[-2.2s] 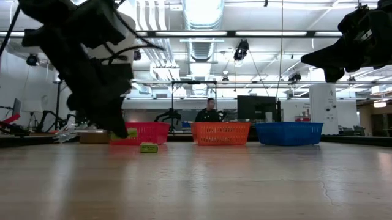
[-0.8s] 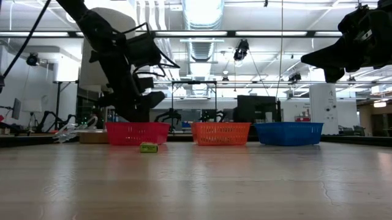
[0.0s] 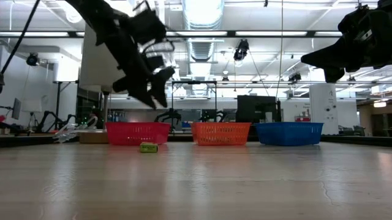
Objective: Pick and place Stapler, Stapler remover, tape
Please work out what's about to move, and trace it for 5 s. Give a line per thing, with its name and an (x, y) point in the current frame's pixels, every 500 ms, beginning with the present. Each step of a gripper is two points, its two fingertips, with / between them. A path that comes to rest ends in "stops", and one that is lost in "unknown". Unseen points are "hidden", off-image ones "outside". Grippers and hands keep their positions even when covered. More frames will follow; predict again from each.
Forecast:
small green staple box: (149, 147) (149, 147) (149, 147) (149, 147) (148, 148) (151, 148) (153, 148) (153, 148) (150, 149) (144, 149) (148, 114)
robot's left gripper: (156, 107)/(167, 105) (168, 85)/(177, 79) (159, 96)/(148, 96) (159, 118)/(147, 126) (161, 121)/(163, 124) (161, 127)/(162, 131) (160, 126)/(166, 129) (154, 146)/(160, 153) (153, 150)/(156, 155) (152, 150)/(154, 154) (148, 109)/(151, 114)

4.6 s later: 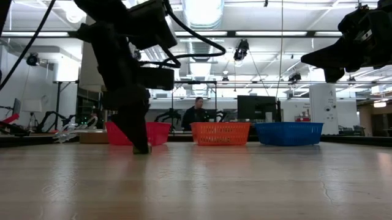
small green staple box: (142, 149) (150, 101) (147, 109) (141, 117) hidden hidden hidden hidden hidden hidden hidden
robot's left gripper: (149, 145)/(150, 150) (151, 95)/(158, 101) (146, 106)/(157, 110) (144, 113)/(155, 118) (143, 112)/(154, 118) (160, 110)/(161, 110) (177, 74)/(177, 74) (129, 66)/(129, 66) (110, 44)/(109, 43) (97, 47)/(96, 46) (97, 41)/(96, 41)

